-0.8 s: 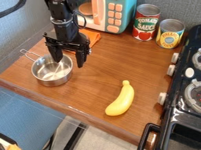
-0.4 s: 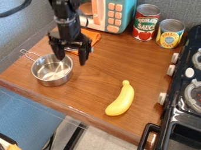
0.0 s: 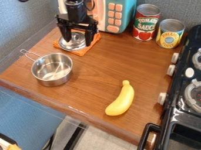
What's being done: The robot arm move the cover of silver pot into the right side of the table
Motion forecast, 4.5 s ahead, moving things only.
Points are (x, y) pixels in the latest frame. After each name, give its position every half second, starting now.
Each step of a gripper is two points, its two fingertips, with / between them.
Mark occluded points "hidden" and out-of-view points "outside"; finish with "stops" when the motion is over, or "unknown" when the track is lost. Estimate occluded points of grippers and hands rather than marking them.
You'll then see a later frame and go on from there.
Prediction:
silver pot lid: (73, 41) (73, 41) (73, 41) (74, 42) (74, 42) (74, 41) (86, 35) (95, 50) (96, 66) (96, 77)
black robot gripper: (68, 42)/(88, 46) (67, 38)/(86, 40) (66, 39)/(83, 40) (68, 39)/(80, 40) (70, 39)/(78, 40) (70, 38)/(76, 39) (82, 33)/(89, 34) (91, 47)/(98, 48) (92, 63)/(99, 65) (93, 75)/(100, 76)

